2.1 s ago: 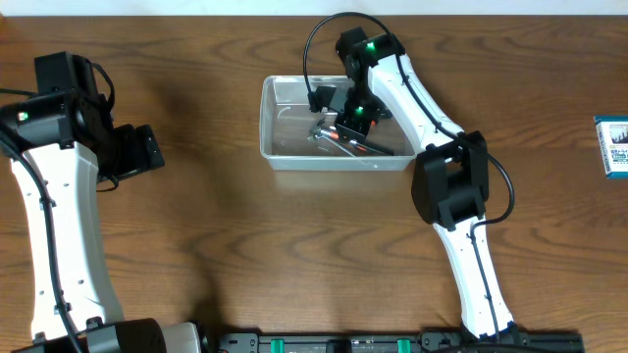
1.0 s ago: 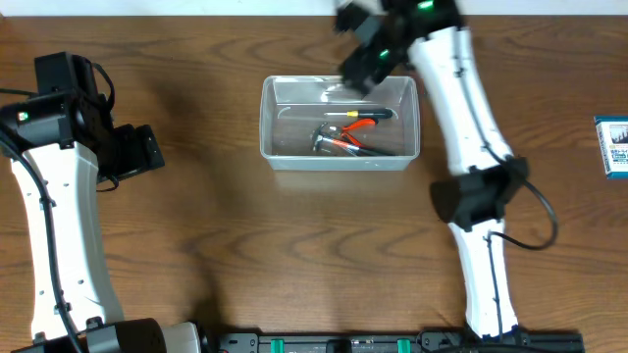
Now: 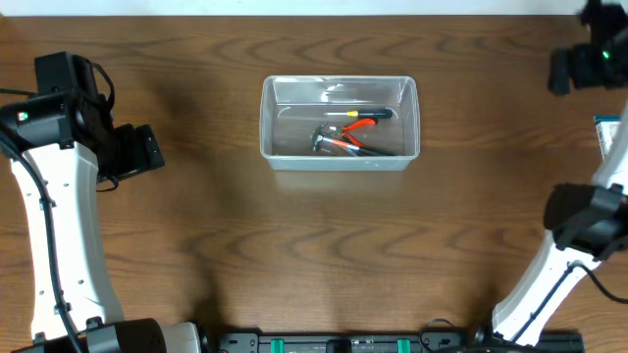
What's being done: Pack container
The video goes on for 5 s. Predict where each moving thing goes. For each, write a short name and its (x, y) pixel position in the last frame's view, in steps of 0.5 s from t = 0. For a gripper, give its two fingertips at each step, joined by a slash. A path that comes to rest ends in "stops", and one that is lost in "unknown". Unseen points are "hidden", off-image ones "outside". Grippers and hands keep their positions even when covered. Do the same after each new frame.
robot's right gripper: (554, 89)/(613, 83) (596, 119)/outside (616, 125)/outside (604, 129)/outside (617, 122)/outside (618, 127)/outside (613, 134)/outside (608, 139)/outside (603, 148)/outside (606, 151)/outside (606, 152)/outside

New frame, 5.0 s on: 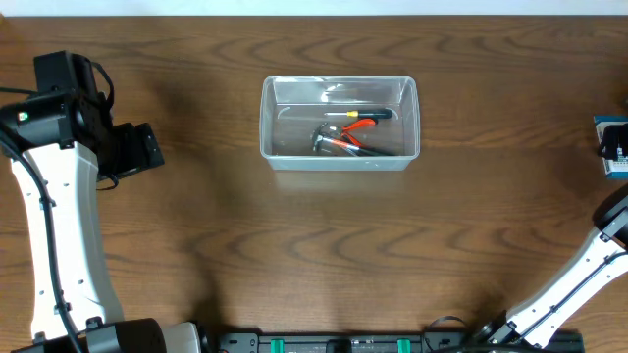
blue and white box: (618, 146) (618, 146) (617, 146) (618, 145) (620, 144) (617, 117) (593, 60) (526, 45) (439, 71) (352, 97) (322, 117)
robot's right gripper: (606, 152)/outside (602, 155)/outside (602, 156)/outside (608, 155)/outside (611, 152)/outside (605, 138)/outside (592, 63)/outside (460, 29)/(490, 7) (341, 79)/(356, 46) (330, 118)/(337, 86) (334, 133)/(338, 103)

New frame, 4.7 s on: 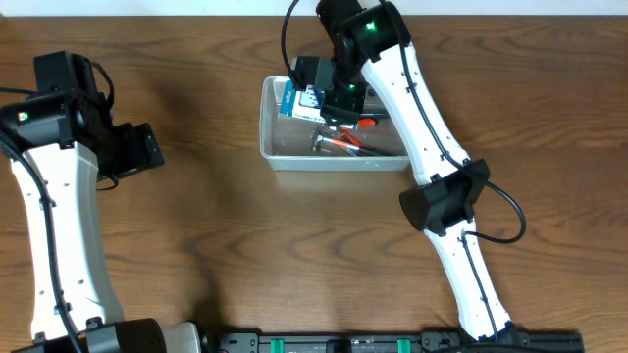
blue and white box: (317, 107) (325, 125) (329, 132) (332, 136) (329, 143) stops
robot's left gripper: (94, 180)/(150, 159) (94, 180)/(150, 159) (94, 180)/(150, 159) (94, 180)/(150, 159) (94, 180)/(150, 159) (94, 180)/(150, 159) (95, 183)/(151, 162) (89, 173)/(150, 154) (120, 238)/(183, 224) (151, 257)/(207, 246) (164, 211)/(217, 208)
robot's right gripper: (332, 122)/(338, 91) (337, 138)/(341, 110) (342, 147)/(347, 119) (343, 151)/(348, 119) (339, 145)/(347, 108) (351, 50)/(385, 3) (464, 15)/outside (544, 49)/outside (534, 138)/(606, 143) (489, 179)/(540, 188) (490, 169)/(540, 180)

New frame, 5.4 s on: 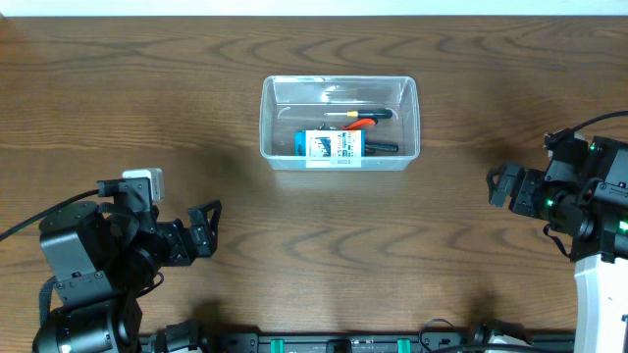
robot's right gripper: (490, 175)/(541, 188) (490, 175)/(541, 188) (490, 175)/(541, 188) (495, 179)/(548, 193) (521, 137)/(589, 144) (495, 157)/(566, 152) (485, 179)/(553, 174) (476, 185)/(541, 180) (462, 191)/(520, 186) (448, 199)/(503, 191) (448, 199)/(503, 191)

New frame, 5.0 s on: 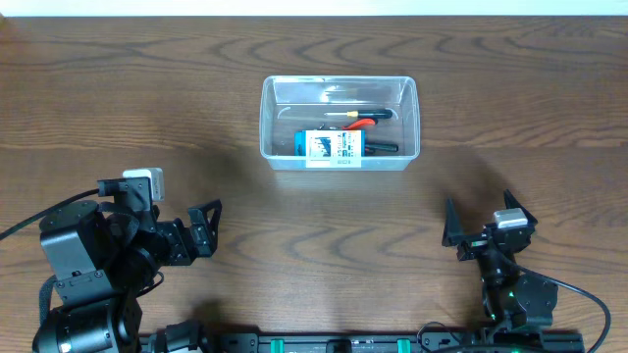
robot's left gripper: (165, 206)/(217, 203) (165, 206)/(217, 203) (166, 210)/(218, 207) (144, 186)/(211, 200) (183, 187)/(241, 209) (168, 197)/(219, 196) stops

